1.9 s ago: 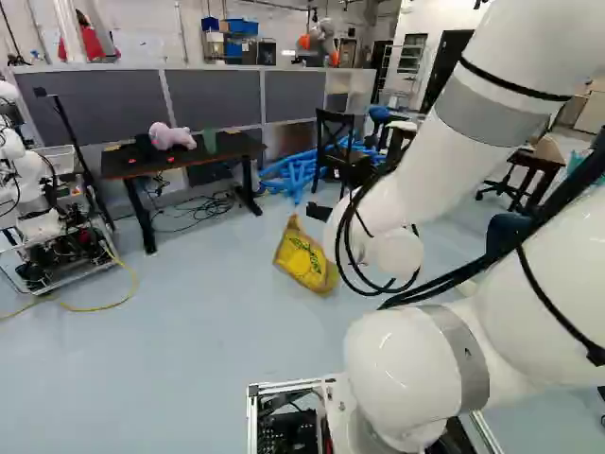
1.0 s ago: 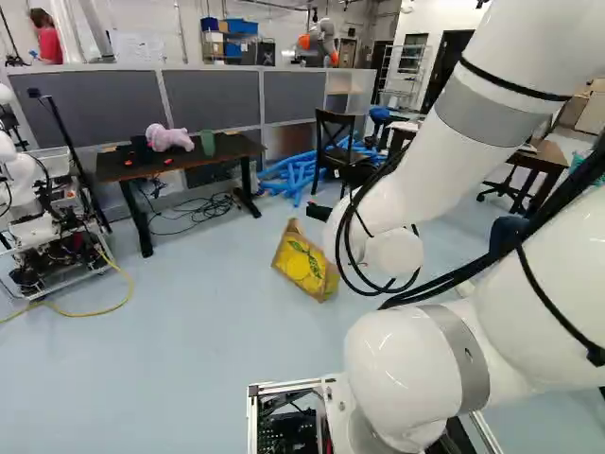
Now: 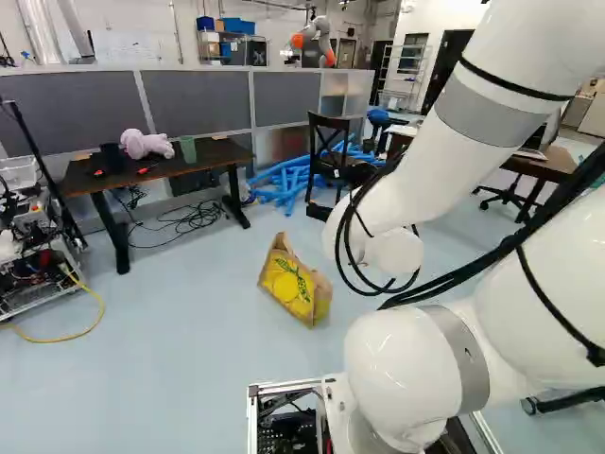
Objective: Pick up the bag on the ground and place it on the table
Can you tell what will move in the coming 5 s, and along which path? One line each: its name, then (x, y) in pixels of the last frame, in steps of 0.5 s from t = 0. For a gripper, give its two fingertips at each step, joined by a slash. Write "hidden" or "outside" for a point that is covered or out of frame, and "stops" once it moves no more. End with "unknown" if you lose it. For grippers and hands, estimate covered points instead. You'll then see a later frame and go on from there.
yellow lemon-print tote bag: (294, 282) (298, 300) (300, 315) (300, 320) stops
robot's right gripper: (313, 204)/(354, 202) (313, 204)/(354, 202) (313, 204)/(354, 202) (312, 202)/(353, 201) (307, 206)/(345, 203) (298, 216)/(333, 211) (291, 227)/(324, 220) (289, 239)/(320, 232) (290, 249)/(320, 242) (289, 256)/(319, 248) (289, 266)/(317, 258)

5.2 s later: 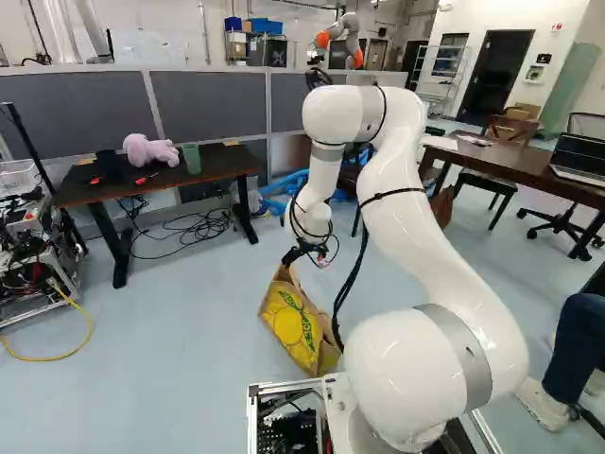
robot's right gripper: (289, 270)/(317, 261) (289, 277)/(317, 268) (289, 283)/(316, 273) (291, 292)/(313, 275) (291, 298)/(311, 280) (291, 303)/(311, 286) (291, 310)/(311, 293) (294, 311)/(307, 299) (300, 306)/(301, 305) (300, 302)/(301, 301) (301, 297)/(302, 296)

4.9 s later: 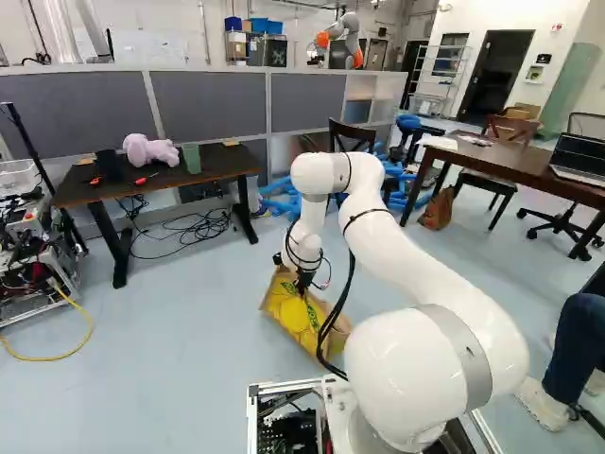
yellow lemon-print tote bag: (304, 315) (304, 314) (304, 314) (305, 315) (306, 316) (307, 314) (309, 311) (310, 306) (312, 302) (313, 297) (316, 291)
robot's right gripper: (301, 298)/(302, 297) (301, 294)/(302, 293) (300, 292)/(301, 292) (301, 295)/(302, 294) (302, 297)/(303, 296) (304, 295)/(305, 294) (306, 290)/(307, 289) (308, 283)/(309, 283) (309, 277)/(310, 277) (310, 272)/(311, 272) (314, 266)/(315, 265)

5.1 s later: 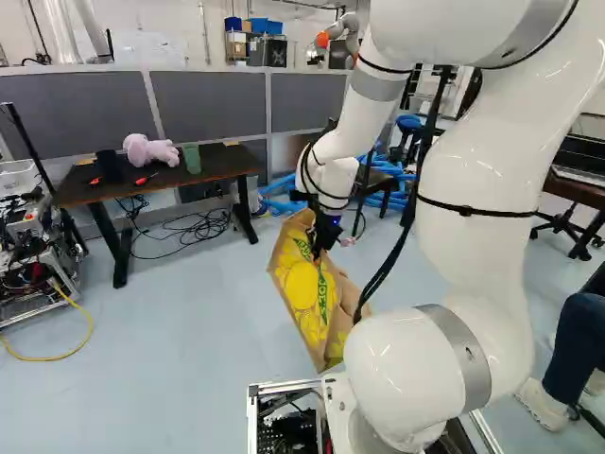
yellow lemon-print tote bag: (317, 289) (320, 280) (322, 271) (327, 262) (334, 255) (340, 249) (344, 242) (348, 235) stops
robot's right gripper: (315, 264)/(316, 264) (317, 257)/(319, 256) (319, 247)/(321, 247) (324, 237)/(326, 237) (330, 229)/(332, 229) (334, 222)/(336, 221) (336, 215)/(338, 214) (338, 205)/(340, 205) stops

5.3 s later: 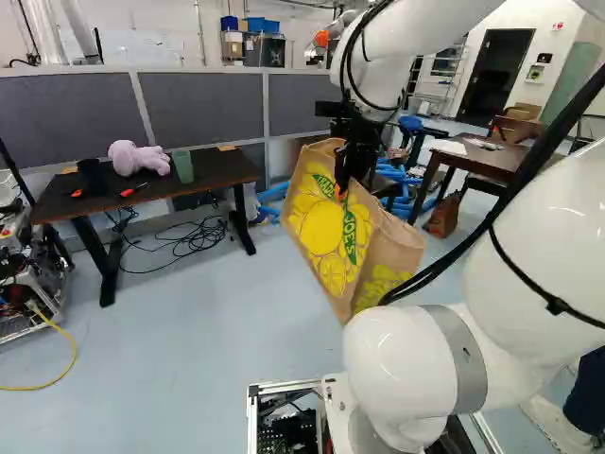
yellow lemon-print tote bag: (350, 231) (350, 231) (351, 231) (351, 231) (349, 231) (350, 228) (351, 230) (348, 231) (348, 226) (340, 221) (332, 215)
robot's right gripper: (339, 201)/(341, 200) (339, 201)/(341, 200) (339, 201)/(341, 200) (339, 201)/(341, 200) (339, 201)/(341, 200) (339, 201)/(341, 200) (339, 201)/(341, 200) (339, 201)/(341, 200) (337, 198)/(339, 198) (333, 193)/(335, 193) (325, 187)/(327, 187)

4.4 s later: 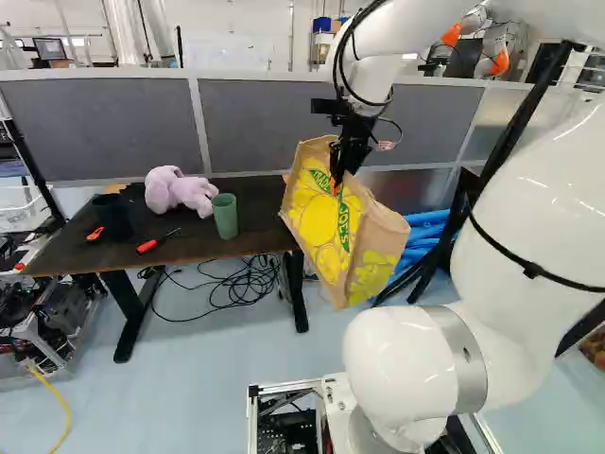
yellow lemon-print tote bag: (342, 222) (334, 217) (323, 208) (313, 201) (305, 198) (299, 194) (294, 189) (292, 185) (292, 182) (290, 187) (289, 191)
robot's right gripper: (334, 194)/(336, 194) (327, 188)/(329, 188) (318, 183)/(320, 183) (310, 177)/(311, 177) (301, 174)/(303, 173) (295, 172)/(296, 172) (290, 168)/(292, 168) (289, 164)/(291, 164) (289, 162)/(290, 162) (288, 162)/(290, 162) (279, 160)/(299, 159)

